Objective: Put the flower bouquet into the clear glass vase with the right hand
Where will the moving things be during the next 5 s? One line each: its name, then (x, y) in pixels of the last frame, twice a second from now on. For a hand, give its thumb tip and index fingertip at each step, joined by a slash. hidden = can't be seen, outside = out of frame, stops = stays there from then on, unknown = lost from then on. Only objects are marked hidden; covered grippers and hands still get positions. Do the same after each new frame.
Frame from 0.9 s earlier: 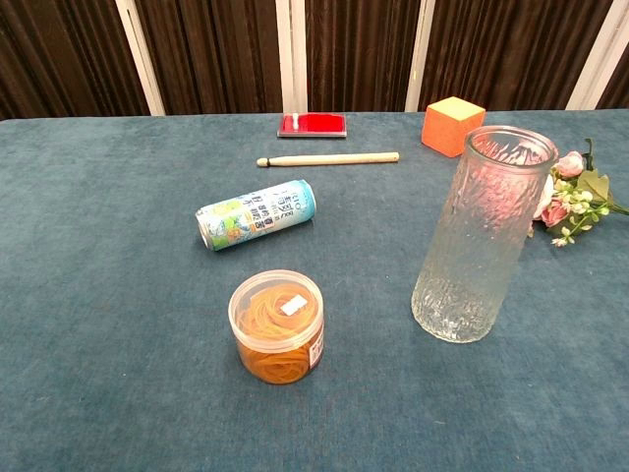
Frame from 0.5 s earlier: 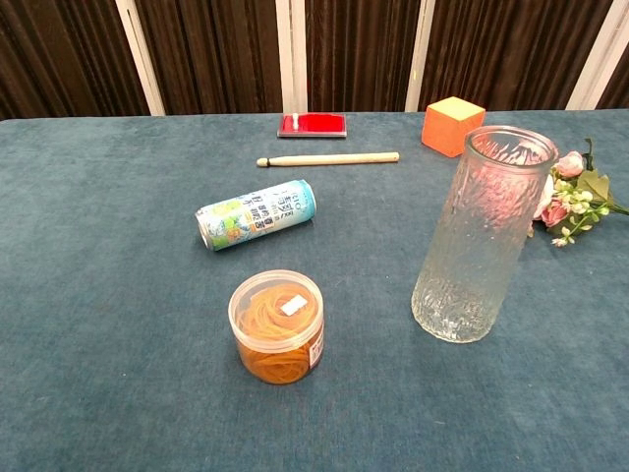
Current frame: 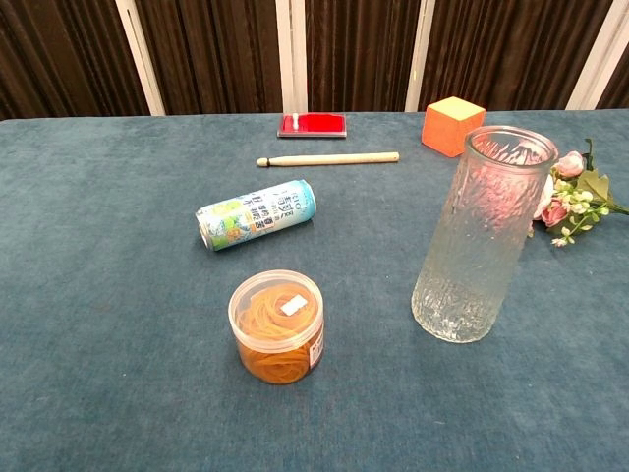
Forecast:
pink flower bouquet: (552, 194) (552, 194) (552, 194) (552, 194) (552, 194) (553, 196) (565, 162) (590, 58) (624, 71) (587, 10) (541, 22)
right robot hand: outside outside outside (588, 214)/(556, 137) (543, 224)/(521, 157) (528, 224)/(510, 170) (546, 177)/(534, 132) outside outside outside outside

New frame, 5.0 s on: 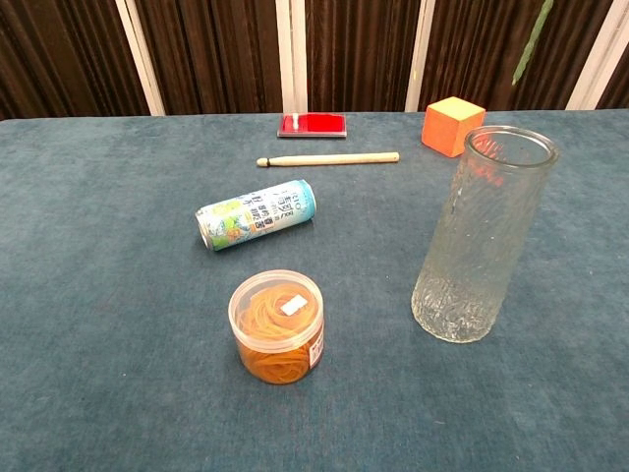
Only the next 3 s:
pink flower bouquet: (541, 22) (549, 36) (556, 55) (545, 79) (516, 89) (508, 97) (507, 98)

